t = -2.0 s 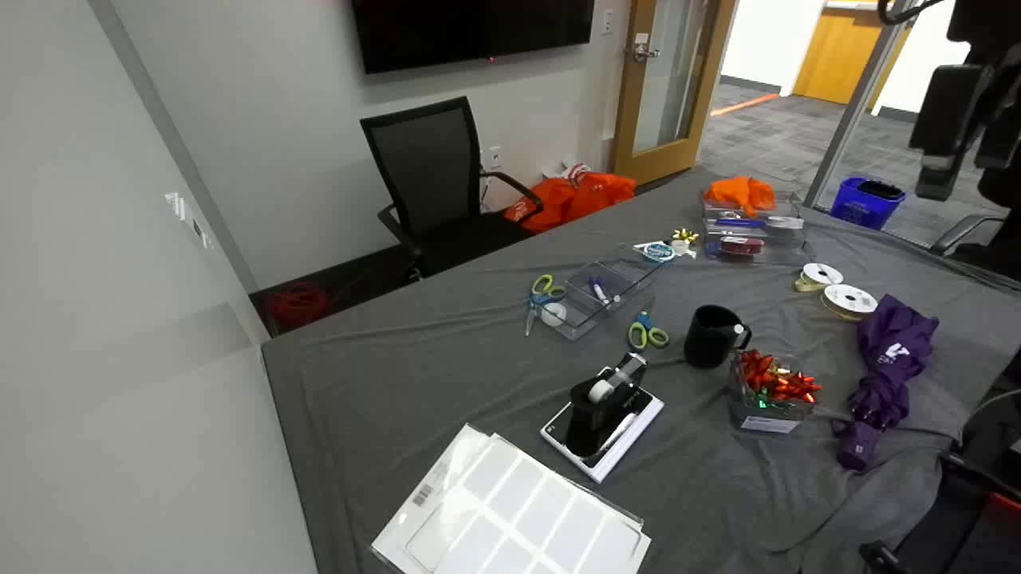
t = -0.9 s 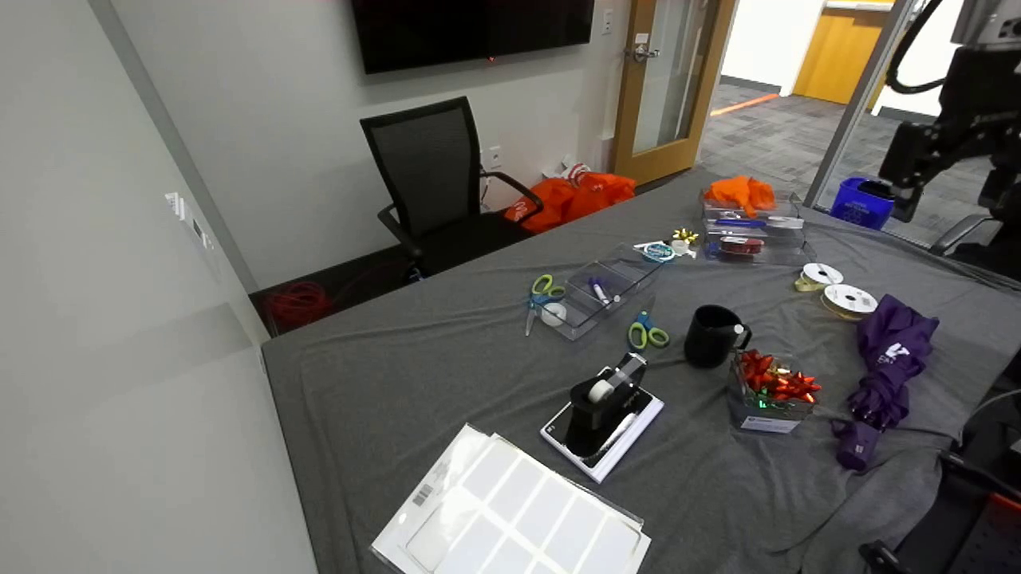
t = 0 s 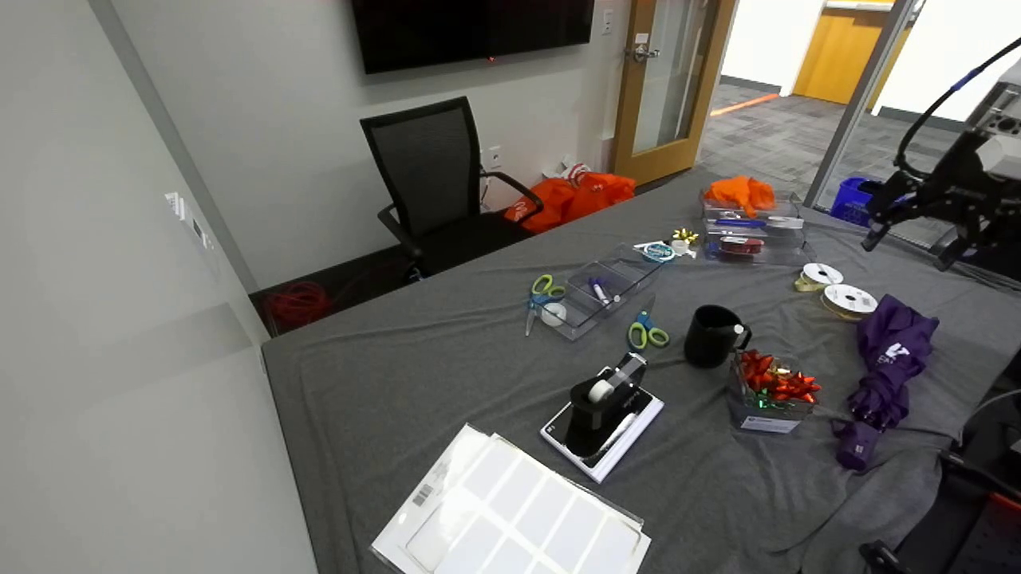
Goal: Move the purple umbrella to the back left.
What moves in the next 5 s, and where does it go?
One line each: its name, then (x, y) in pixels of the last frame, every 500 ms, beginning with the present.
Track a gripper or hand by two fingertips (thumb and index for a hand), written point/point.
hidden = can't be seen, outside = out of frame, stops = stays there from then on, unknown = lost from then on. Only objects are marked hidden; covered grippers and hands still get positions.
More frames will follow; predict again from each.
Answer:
purple umbrella: (884, 373) (884, 373) (884, 373) (884, 373) (882, 373) (880, 373) (877, 373) (883, 358) (889, 342) (884, 318) (857, 277)
gripper: (937, 266)/(870, 248) (935, 265)/(869, 247) (940, 285)/(873, 266) (942, 328)/(876, 309) (918, 364)/(858, 342) (912, 378)/(854, 358) (896, 384)/(862, 372) (889, 375)/(870, 368) (897, 354)/(879, 349) (898, 334)/(880, 329) (867, 290)/(849, 284)

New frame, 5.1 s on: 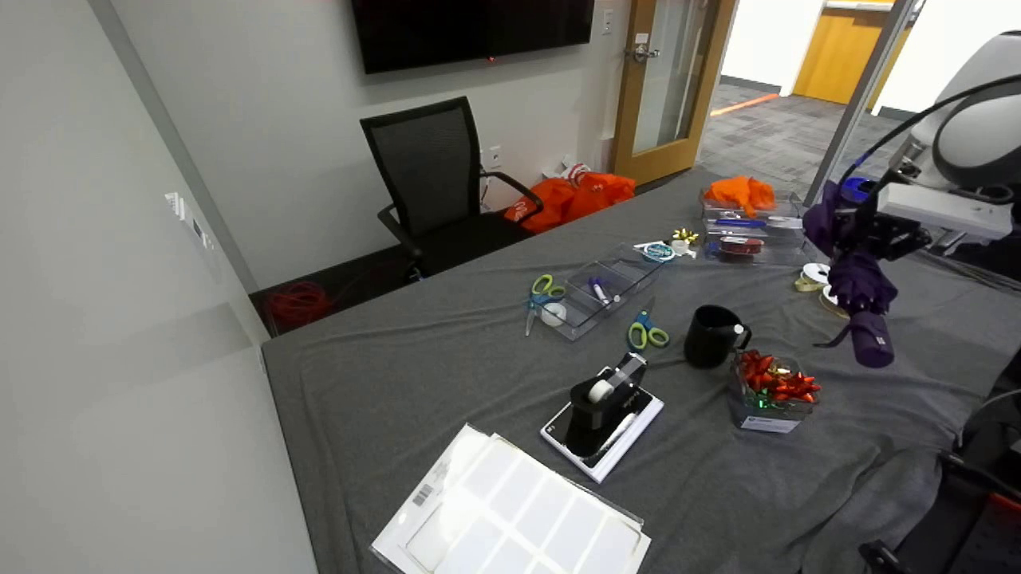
purple umbrella: (850, 266) (815, 239) (808, 241) (767, 218) (712, 216) (670, 212) (665, 206) (627, 229) (577, 262) (535, 288) (514, 296)
human hand: outside outside outside (1005, 135)/(1015, 149) (967, 151)/(982, 162) (981, 152)/(998, 160) (1009, 155)/(1015, 166) (997, 167)/(1001, 180) (971, 181)/(975, 197) (944, 189)/(946, 208) (924, 193)/(928, 210)
gripper: (854, 272)/(836, 268) (812, 243)/(796, 240) (812, 244)/(795, 241) (774, 219)/(756, 217) (715, 214)/(698, 216) (669, 207)/(655, 212) (661, 200)/(649, 206) (630, 235)/(618, 240) (571, 266)/(558, 267) (535, 291)/(522, 290) (516, 294)/(503, 293)

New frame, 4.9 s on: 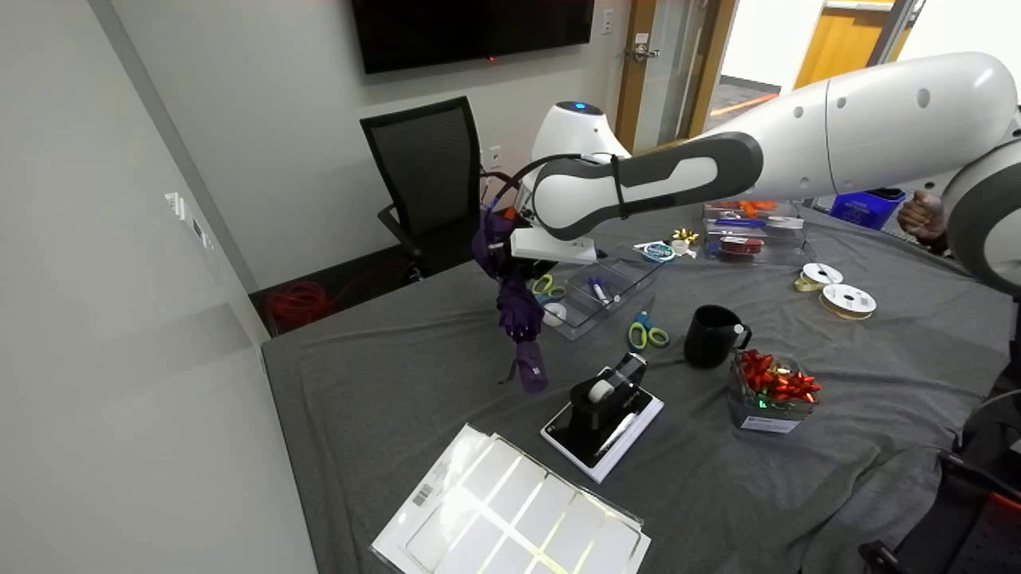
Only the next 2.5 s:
purple umbrella: (512, 293) (520, 304) (519, 311) (516, 318) (499, 344) (499, 344)
human hand: (924, 193)/(928, 210) outside outside outside outside (997, 161)/(1008, 174)
gripper: (516, 292)/(503, 291) (523, 307)/(510, 307) (524, 316)/(512, 315) (527, 316)/(508, 316) (537, 305)/(497, 305) (550, 283)/(509, 287)

